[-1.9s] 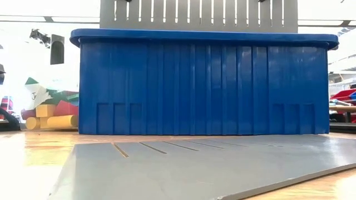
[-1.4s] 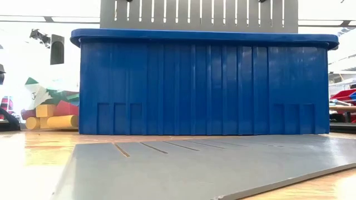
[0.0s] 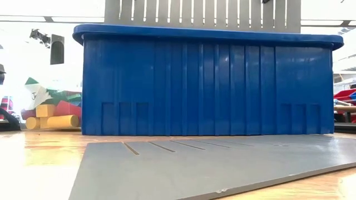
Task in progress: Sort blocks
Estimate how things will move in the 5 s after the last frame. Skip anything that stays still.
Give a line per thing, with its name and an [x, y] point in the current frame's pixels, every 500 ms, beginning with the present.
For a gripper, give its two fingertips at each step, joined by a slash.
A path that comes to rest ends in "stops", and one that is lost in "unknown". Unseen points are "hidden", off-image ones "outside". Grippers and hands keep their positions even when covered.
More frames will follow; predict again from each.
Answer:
gray slotted divider: [202, 17] [202, 18] [201, 20] [200, 26] [201, 40] [201, 58] hidden hidden hidden hidden hidden
robot's left gripper: outside outside outside [136, 5]/[136, 4] [134, 14]/[134, 13] [133, 29]/[133, 28] [132, 51]/[132, 51] [129, 69]/[128, 69] [137, 57]/[134, 54] [134, 21]/[134, 17] [155, 39]/[158, 36]
robot's right gripper: [263, 3]/[263, 3] [263, 3]/[263, 3] [263, 3]/[263, 3] [262, 3]/[262, 3] [263, 11]/[263, 11] [265, 29]/[265, 29] [266, 50]/[266, 50] [272, 68]/[272, 68] [264, 56]/[263, 58] outside/[266, 6] [264, 19]/[256, 29]

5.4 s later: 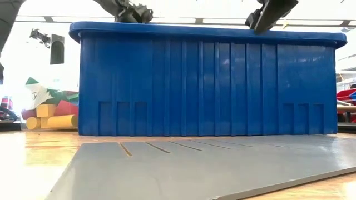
blue plastic bin: [208, 80] [208, 80] [211, 80] [214, 67] [219, 70] [220, 76] [217, 81] [214, 85] stops
robot's left gripper: [157, 64]/[160, 63] [158, 82]/[159, 82] [159, 81]/[159, 81] [160, 76]/[160, 75] [158, 59]/[160, 59] [155, 69]/[157, 69] [156, 75]/[159, 74] [157, 77]/[161, 76] [163, 60]/[167, 56] [166, 39]/[162, 33] [163, 50]/[157, 48]
robot's right gripper: [257, 35]/[248, 45] [254, 43]/[246, 52] [256, 47]/[249, 53] [259, 40]/[254, 43] [269, 47]/[264, 47] [276, 57]/[272, 57] [276, 42]/[272, 44] [236, 6]/[235, 20] [227, 11]/[226, 25] [228, 23]/[227, 34] [225, 37]/[226, 45]

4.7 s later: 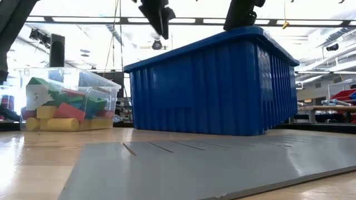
blue plastic bin: [213, 83] [213, 83] [195, 86] [189, 86] [198, 81] [200, 84] stops
gray slotted divider: [208, 162] [208, 162] [208, 162] [208, 162] [208, 162] [208, 162] [208, 162] [208, 162] [208, 162] [206, 162] [184, 163]
robot's left gripper: [166, 40]/[160, 36] [162, 61]/[156, 61] [160, 72]/[157, 72] [177, 58]/[176, 58] [191, 52]/[190, 48] [188, 27]/[187, 18] [163, 18]/[161, 9] [118, 3]/outside [69, 85]/[86, 58] [97, 136]/[112, 126] [73, 137]/[85, 141]
robot's right gripper: [226, 30]/[227, 40] [222, 42]/[224, 50] [224, 49]/[225, 52] [259, 54]/[258, 55] [264, 53]/[260, 54] [269, 17]/[265, 27] outside/[302, 17] outside/[343, 67] outside [355, 131]/[351, 134] [335, 134]/[336, 140]

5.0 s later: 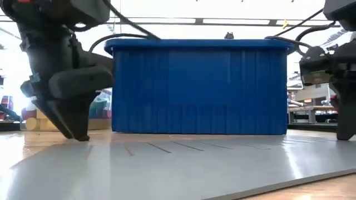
gray slotted divider: [185, 163] [178, 163] [178, 163] [178, 163] [176, 163] [176, 163] [176, 164] [175, 163] [170, 160] [172, 160] [175, 162]
robot's left gripper: [73, 137]/[84, 142] [81, 98]/[97, 88] outside/[34, 105] [5, 173]/[50, 139] [10, 173]/[53, 142] [38, 180]/[76, 150] [57, 166]/[94, 131] [50, 148]/[86, 108] [71, 120]/[103, 77] [67, 124]/[92, 87] [49, 146]/[38, 149]
robot's right gripper: [340, 135]/[340, 141] [331, 112]/[329, 123] [338, 118]/[334, 129] [339, 126]/[340, 135] [329, 125]/[331, 141] [330, 126]/[332, 141] [330, 126]/[331, 141] [332, 126]/[331, 141] [334, 128]/[332, 141] stops

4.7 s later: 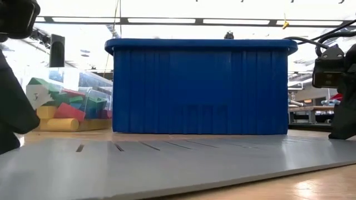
gray slotted divider: [174, 160] [176, 164] [177, 166] [177, 167] [177, 167] [177, 167] [178, 167] [179, 168] stops
robot's left gripper: [54, 139]/[73, 115] [48, 137]/outside [119, 110]/[75, 149] [90, 50]/[13, 78] [36, 151]/outside [83, 175]/outside [134, 134]/[81, 190] [178, 44]/[160, 87] outside outside outside
robot's right gripper: [333, 128]/[331, 141] [335, 129]/[331, 141] [336, 130]/[331, 141] [340, 131]/[332, 141] [340, 132]/[333, 141] [331, 131]/[325, 141] [330, 131]/[324, 141] [337, 131]/[330, 142] [338, 131]/[330, 142] [343, 131]/[331, 143] [355, 101]/[327, 110]

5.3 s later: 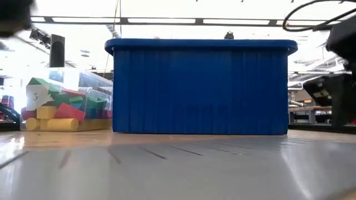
blue plastic bin: [201, 87] [201, 87] [206, 86] [210, 86] stops
gray slotted divider: [182, 168] [175, 156] [178, 157] [178, 157] [178, 157] [178, 157] [178, 157] [186, 142] [196, 98] [180, 105] [171, 117]
robot's left gripper: outside [51, 93]/[79, 90] outside outside [0, 121]/[36, 87] outside outside/[25, 162] [3, 199]/[53, 166] [56, 179]/[94, 141] [93, 110]/[113, 71] [109, 109]/[129, 72]
robot's right gripper: outside/[337, 127] [341, 144]/[322, 144] [347, 110]/[328, 122] outside/[343, 118] outside outside [345, 130]/[347, 142] [325, 127]/[331, 143] [323, 125]/[328, 143] [326, 125]/[330, 144] [332, 126]/[332, 144]

